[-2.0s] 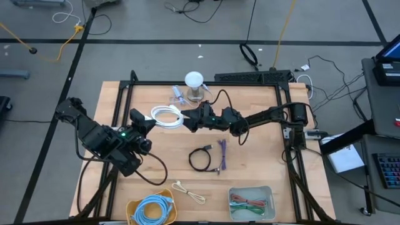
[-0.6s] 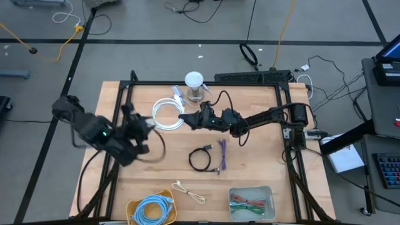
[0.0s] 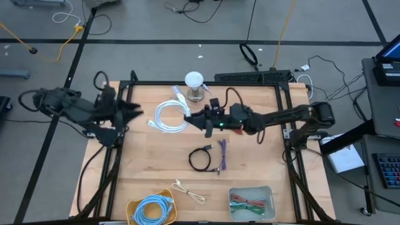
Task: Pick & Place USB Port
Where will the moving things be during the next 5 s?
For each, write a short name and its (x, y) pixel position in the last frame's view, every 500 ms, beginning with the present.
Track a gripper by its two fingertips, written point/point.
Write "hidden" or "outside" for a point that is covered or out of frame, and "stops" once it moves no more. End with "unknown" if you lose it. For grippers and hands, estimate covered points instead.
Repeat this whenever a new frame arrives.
white coiled cable: (171, 116) (184, 125) (189, 130) (191, 131) (191, 130) (191, 128) (190, 126) (175, 135) (142, 177) (145, 208) (152, 210)
robot's left gripper: (143, 106)/(146, 112) (169, 118)/(168, 124) (178, 122)/(175, 128) (180, 117)/(178, 124) (180, 120)/(178, 131) (184, 113)/(184, 126) (184, 120)/(184, 121) (172, 125)/(172, 126) (137, 167)/(137, 168) (143, 199)/(143, 200) (148, 204)/(149, 205)
robot's right gripper: (184, 118)/(184, 116) (197, 127)/(197, 125) (201, 133)/(201, 131) (201, 131)/(202, 129) (201, 131)/(202, 129) (201, 131)/(202, 129) (200, 130)/(201, 128) (203, 120)/(204, 108) (212, 104)/(220, 94) (208, 104)/(217, 96) (203, 120)/(210, 110)

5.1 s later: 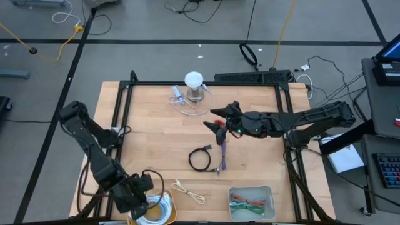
white coiled cable: (153, 210) (149, 211) (149, 211) (147, 211) (149, 210) (147, 209) (145, 206) (143, 201) stops
orange bin: (151, 209) (151, 209) (151, 209) (151, 209) (152, 209) (152, 208) (149, 205) (147, 200) stops
light blue coiled cable: (152, 210) (152, 210) (152, 210) (152, 210) (154, 209) (154, 207) (152, 204) (150, 199) stops
robot's left gripper: (148, 204)/(148, 206) (139, 209)/(139, 210) (142, 206)/(143, 208) (144, 210)/(144, 212) (147, 203)/(148, 208) (143, 196)/(144, 200) (141, 192)/(141, 195) (139, 186)/(139, 188) (141, 190)/(142, 195) (141, 187)/(143, 196) (146, 177)/(149, 188)
robot's right gripper: (203, 122)/(210, 111) (204, 131)/(210, 119) stops

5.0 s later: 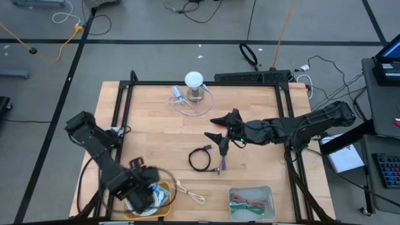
red bundled cable: (228, 127) (228, 127) (228, 127) (228, 127) (228, 127) (228, 127) (238, 142) (249, 168) (248, 195) (247, 199) (248, 200)
robot's left gripper: (149, 175)/(152, 186) (185, 147)/(193, 153) (192, 144)/(198, 151) (183, 131)/(189, 140) (180, 129)/(185, 137) (179, 129)/(185, 138) (179, 129)/(185, 137) (177, 126)/(183, 135) stops
robot's right gripper: (204, 132)/(210, 121) (223, 151)/(229, 140) (238, 137)/(245, 127) (230, 126)/(237, 118) (229, 133)/(235, 124) (230, 132)/(232, 130) (234, 141)/(234, 140) (256, 172)/(256, 171) (263, 200)/(263, 199) (253, 201)/(253, 200) (252, 202)/(252, 197)

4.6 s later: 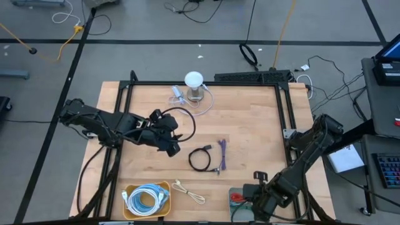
purple bundled cable: (223, 154) (223, 154) (223, 154) (223, 154) (223, 154) (223, 155) (223, 156) (223, 155) (229, 161) (247, 194) (247, 208)
robot's right gripper: (253, 201)/(253, 199) (252, 203)/(252, 197) (240, 171)/(243, 166) (217, 156)/(222, 152) (224, 156)/(230, 153) (220, 152)/(225, 149) (221, 155)/(226, 153) (219, 155)/(219, 155) (234, 161)/(234, 161) (250, 193)/(250, 193) (249, 205)/(249, 205)

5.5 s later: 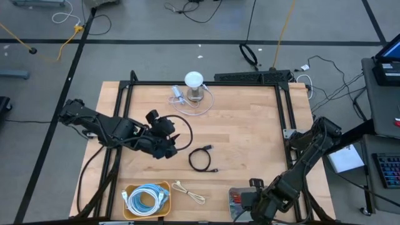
black coiled cable: (201, 159) (201, 159) (201, 159) (201, 159) (201, 159) (201, 159) (201, 159) (204, 160) (207, 162) (200, 139) (188, 102)
robot's left gripper: (175, 124)/(180, 134) (175, 124)/(180, 134) (175, 125)/(180, 135) (168, 134)/(173, 143) (165, 148)/(169, 158) (181, 151)/(187, 157) (184, 145)/(190, 148) (192, 154)/(197, 159) (194, 155)/(198, 161) (196, 152)/(197, 153) (179, 103)/(180, 104)
robot's right gripper: (251, 210)/(251, 210) (250, 216)/(250, 212) (228, 178)/(229, 174) (216, 164)/(216, 161) (220, 131)/(223, 129) (214, 135)/(215, 132) (218, 140)/(220, 137) (214, 143)/(215, 140) (213, 144)/(215, 141) (213, 144)/(215, 141) (216, 131)/(218, 129)

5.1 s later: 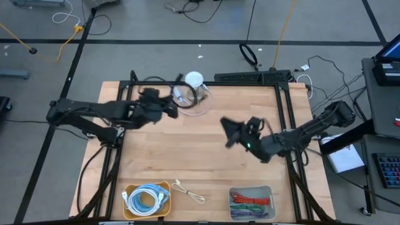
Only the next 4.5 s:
black coiled cable: (185, 94) (184, 90) (184, 91) (183, 98) (200, 132) (204, 147) (203, 155) (203, 164) (198, 166) (192, 166)
robot's left gripper: (173, 97)/(174, 97) (175, 92)/(176, 92) (175, 93)/(175, 93) (174, 98)/(176, 100) (155, 114)/(158, 120) (185, 139)/(183, 144) (187, 135)/(183, 141) (177, 139)/(173, 145) (182, 152)/(176, 157) (182, 153)/(178, 160)
robot's right gripper: (220, 119)/(222, 118) (195, 101)/(196, 100) (189, 101)/(190, 99) (188, 104)/(188, 103) (212, 132)/(212, 132) (214, 140)/(214, 140) (211, 143)/(211, 143) (213, 164)/(213, 164) (205, 165)/(205, 165) (200, 165)/(200, 165)

